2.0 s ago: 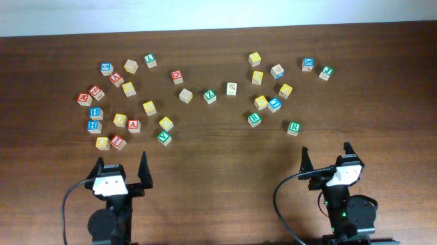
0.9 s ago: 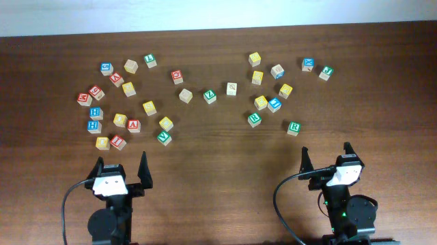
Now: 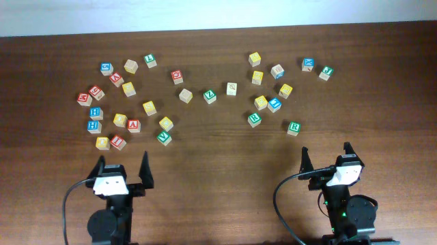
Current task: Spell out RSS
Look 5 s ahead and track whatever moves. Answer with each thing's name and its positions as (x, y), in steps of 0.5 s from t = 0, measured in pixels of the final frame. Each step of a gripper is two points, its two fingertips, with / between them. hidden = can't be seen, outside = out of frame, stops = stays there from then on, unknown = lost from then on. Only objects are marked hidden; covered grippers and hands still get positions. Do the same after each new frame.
robot's left gripper: (105, 156)/(143, 154) (132, 146)/(170, 163) (128, 126)/(168, 146) (129, 130)/(165, 138) (127, 137)/(161, 133) (133, 153)/(168, 141) (141, 166)/(174, 151) (145, 155)/(174, 136) (149, 144)/(176, 125) (150, 148)/(178, 129) (152, 144)/(178, 125)

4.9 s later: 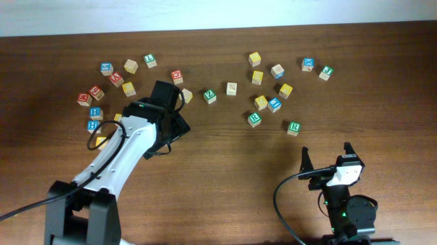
robot's left gripper: (151, 147)/(178, 129) (152, 126)/(183, 115) (151, 77)/(187, 78) (136, 93)/(168, 85) (160, 111)/(191, 105) (131, 115)/(162, 105) (86, 132)/(116, 113) (87, 138)/(116, 119) (95, 117)/(122, 99) (133, 115)/(161, 103) (192, 114)/(222, 111)

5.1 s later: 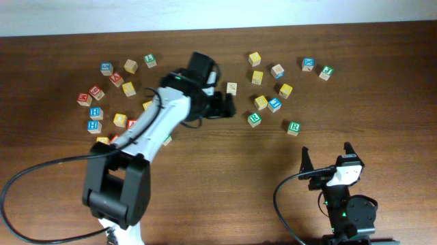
robot's left gripper: (203, 114)/(233, 111) (232, 106)/(261, 97) (240, 117)/(267, 110) (246, 118)/(264, 114) (246, 116)/(263, 111) (245, 118)/(258, 114) (239, 122)/(250, 121) (239, 122)/(249, 122) (237, 121)/(251, 121) (239, 121)/(248, 121) (239, 122)/(246, 122)

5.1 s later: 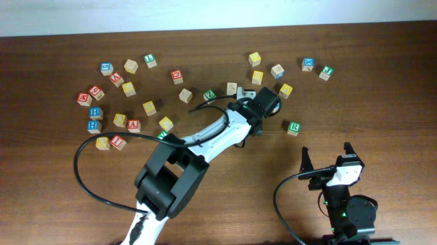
robot's left gripper: (238, 123)/(245, 123) (227, 117)/(234, 117) (189, 135)/(197, 134) (187, 148)/(194, 147) (186, 149)/(194, 149) (179, 149)/(187, 148) (179, 149)/(187, 148) (177, 151)/(191, 150) (148, 118)/(174, 113) (123, 124)/(154, 112) (131, 103)/(160, 90)

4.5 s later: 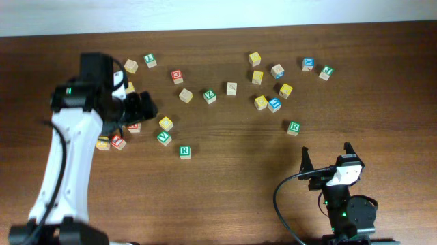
yellow S letter block: hidden hidden (150, 108) (150, 108) (150, 108) (149, 109) (149, 109) (148, 108) (151, 104) (169, 122) (188, 140)
robot's left gripper: (123, 122)/(155, 110) (131, 103)/(160, 90) (132, 101)/(160, 89) (134, 107)/(160, 97) (135, 109)/(154, 100) (139, 110)/(152, 105) (141, 109)/(150, 106) (142, 110)/(149, 107) (148, 97)/(153, 94) (201, 132)/(208, 130) (199, 153)/(207, 152)

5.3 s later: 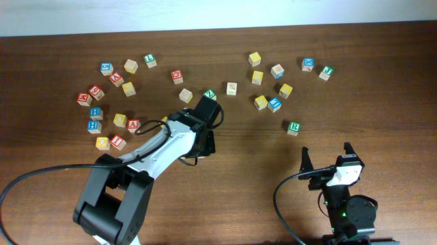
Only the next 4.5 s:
robot's left gripper: (194, 150)/(202, 149) (193, 148)/(202, 148) (192, 149)/(203, 149) (185, 111)/(200, 109) (75, 134)/(104, 108) (77, 140)/(104, 113) stops
robot's right gripper: (305, 148)/(340, 145) (305, 148)/(340, 145) (305, 148)/(340, 145) (305, 148)/(340, 145) (304, 148)/(339, 145) (292, 183)/(309, 149) (308, 138)/(343, 109) (274, 65)/(304, 63) (242, 59)/(269, 72) (248, 57)/(266, 75)

